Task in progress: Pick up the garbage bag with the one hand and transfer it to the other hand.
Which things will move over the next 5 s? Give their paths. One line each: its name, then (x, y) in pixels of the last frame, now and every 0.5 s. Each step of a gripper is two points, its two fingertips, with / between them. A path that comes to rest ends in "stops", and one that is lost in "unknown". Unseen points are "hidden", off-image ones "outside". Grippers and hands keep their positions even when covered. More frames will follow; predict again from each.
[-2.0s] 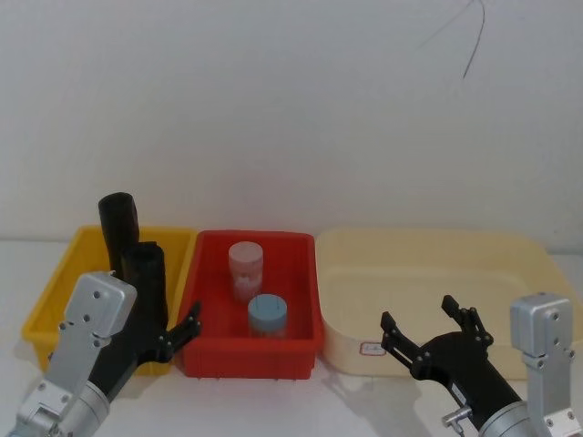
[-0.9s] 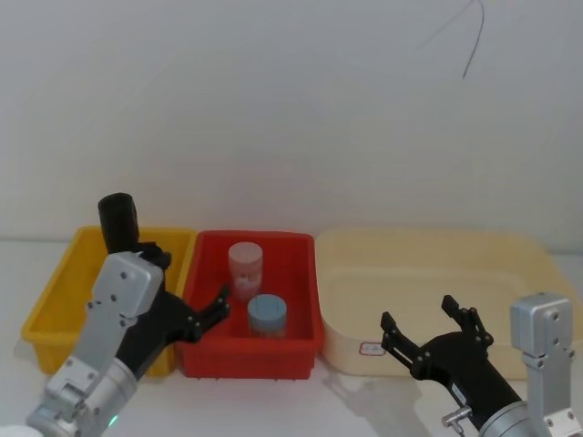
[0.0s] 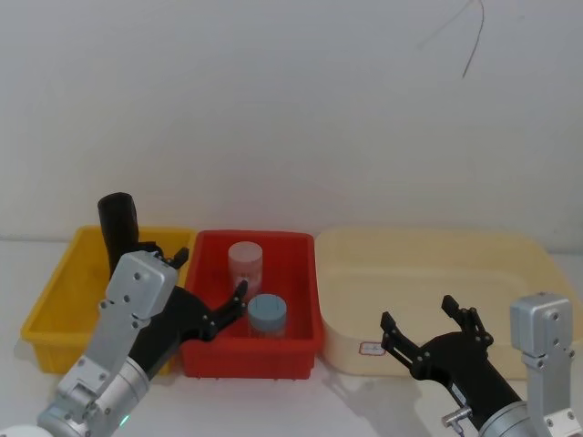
black garbage bag roll: (146, 290) (146, 290) (146, 290) (146, 290) (146, 290) (147, 288) (155, 265) (176, 211) (213, 171) (258, 189) (304, 206)
robot's left gripper: (187, 250)/(244, 284) (146, 262)/(205, 294) (112, 270)/(173, 297) (115, 264)/(174, 286) (110, 258)/(167, 275) (129, 253)/(173, 265) (153, 236)/(182, 244) (170, 155)/(197, 163) (220, 96)/(248, 107) (295, 132)/(319, 143) (333, 165)/(355, 175)

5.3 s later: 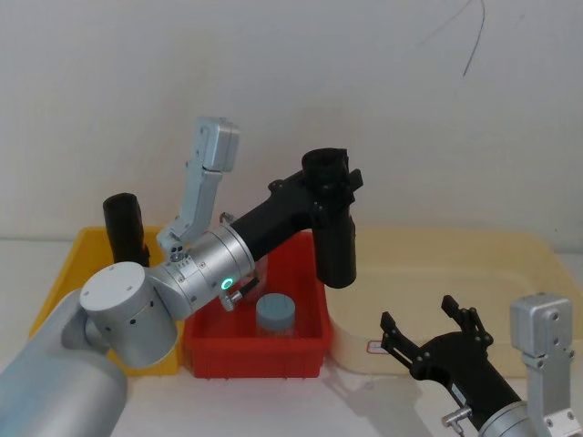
black garbage bag roll: (331, 217) (335, 216) (337, 216) (337, 216) (337, 216) (336, 216) (334, 215) (335, 211) (365, 202) (429, 222) (464, 267)
robot's left gripper: (338, 164)/(359, 174) (341, 164)/(363, 173) (343, 164)/(364, 173) (343, 164)/(364, 173) (343, 164)/(364, 173) (343, 164)/(364, 173) (343, 164)/(364, 173) (336, 161)/(372, 176) stops
robot's right gripper: (383, 321)/(441, 303) (365, 305)/(422, 283) (337, 289)/(392, 263) (325, 278)/(378, 252) (315, 265)/(365, 240) (301, 251)/(345, 228) (305, 240)/(330, 227) (303, 235)/(328, 222) (330, 224)/(355, 212) (409, 221)/(434, 212) (444, 239)/(489, 226)

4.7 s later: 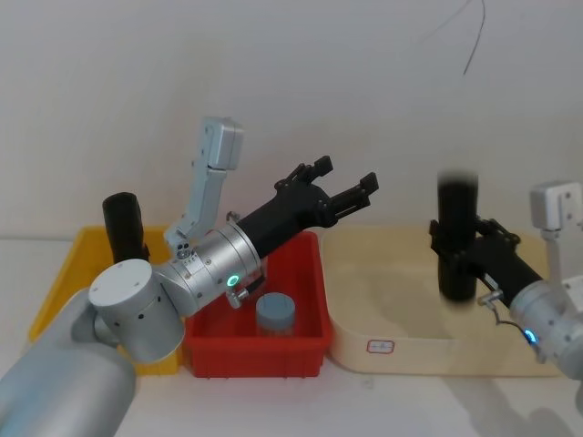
black garbage bag roll: (457, 239) (468, 287) stops
robot's left gripper: (331, 160)/(375, 178) (320, 154)/(365, 172) (264, 134)/(313, 149) (187, 117)/(240, 129) (143, 111)/(198, 122) (129, 110)/(186, 120) (125, 109)/(183, 120) stops
robot's right gripper: (435, 229)/(466, 220) (435, 238)/(486, 221) (393, 224)/(443, 202) (352, 223)/(401, 197) (308, 258)/(353, 228) (280, 285)/(323, 251) (267, 294)/(308, 260) (258, 310)/(297, 275) (252, 320)/(289, 284) (253, 321)/(289, 287) (257, 321)/(293, 288)

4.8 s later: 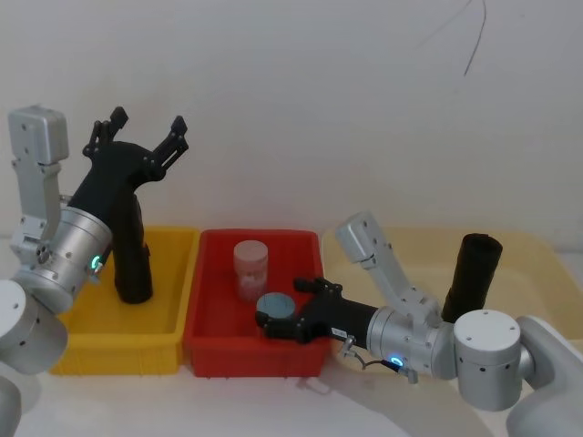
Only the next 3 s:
toothpick jar with blue lid: (275, 317) (279, 315) (277, 309) (298, 262) (328, 238) (365, 271) (383, 312)
robot's right gripper: (256, 321)/(292, 287) (260, 320)/(291, 291) (260, 308)/(283, 285) (266, 259)/(291, 236) (318, 221)/(345, 200) (345, 253)/(372, 232) (351, 259)/(394, 228)

